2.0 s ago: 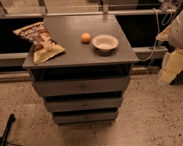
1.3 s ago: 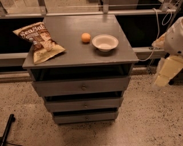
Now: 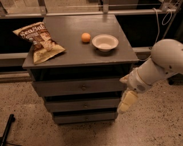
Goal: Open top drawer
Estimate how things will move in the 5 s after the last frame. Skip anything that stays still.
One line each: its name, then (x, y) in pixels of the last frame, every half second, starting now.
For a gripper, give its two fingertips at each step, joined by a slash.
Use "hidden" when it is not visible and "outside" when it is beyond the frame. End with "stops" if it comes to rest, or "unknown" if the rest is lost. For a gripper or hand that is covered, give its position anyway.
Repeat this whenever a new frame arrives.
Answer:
grey wooden top drawer: (82, 80) (82, 80) (82, 80) (82, 80) (82, 80) (82, 80) (82, 80) (82, 83) stops
robot gripper: (120, 80)/(120, 112) (115, 82)/(116, 113) (112, 81)/(115, 110) (111, 75)/(115, 103) (111, 71)/(115, 99) (110, 74)/(113, 97) (110, 75)/(111, 92) (110, 83)/(111, 89) (108, 94)/(109, 96) (107, 96)/(108, 98) (106, 90)/(107, 92)

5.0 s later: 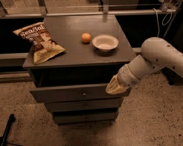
robot gripper: (106, 90)/(107, 92) (109, 88)/(110, 90) (110, 87)/(111, 90) (111, 81)/(112, 83) (112, 76)/(113, 78) (112, 78)/(113, 80) (112, 80)/(113, 82) (112, 80)/(112, 82) (111, 80)/(112, 82) (108, 82)/(110, 84) (109, 84)/(110, 86)

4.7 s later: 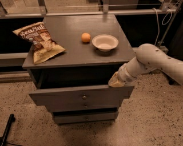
robot gripper: (108, 83)/(110, 85) (110, 85)/(111, 87) (110, 86)/(111, 88) (110, 86)/(111, 89) (110, 87)/(111, 89) (111, 78)/(117, 97) (111, 76)/(122, 101) (112, 77)/(124, 104) (112, 80)/(121, 103) (112, 85)/(117, 101) (112, 89)/(116, 101)

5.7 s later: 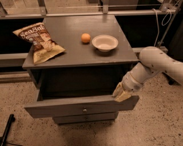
grey wooden top drawer: (82, 93) (82, 93) (82, 93) (82, 93) (82, 93) (82, 93) (82, 93) (83, 95) (83, 97) (83, 100) (83, 103)
robot gripper: (113, 96)/(116, 100) (112, 97)/(115, 101) (111, 100)/(112, 102) (112, 97)/(114, 99) (114, 93)/(116, 95) (114, 91)/(116, 93) (113, 91)/(114, 93) (110, 94)/(111, 96) (107, 98)/(108, 101) (104, 104)/(106, 106) (105, 109)/(107, 111)

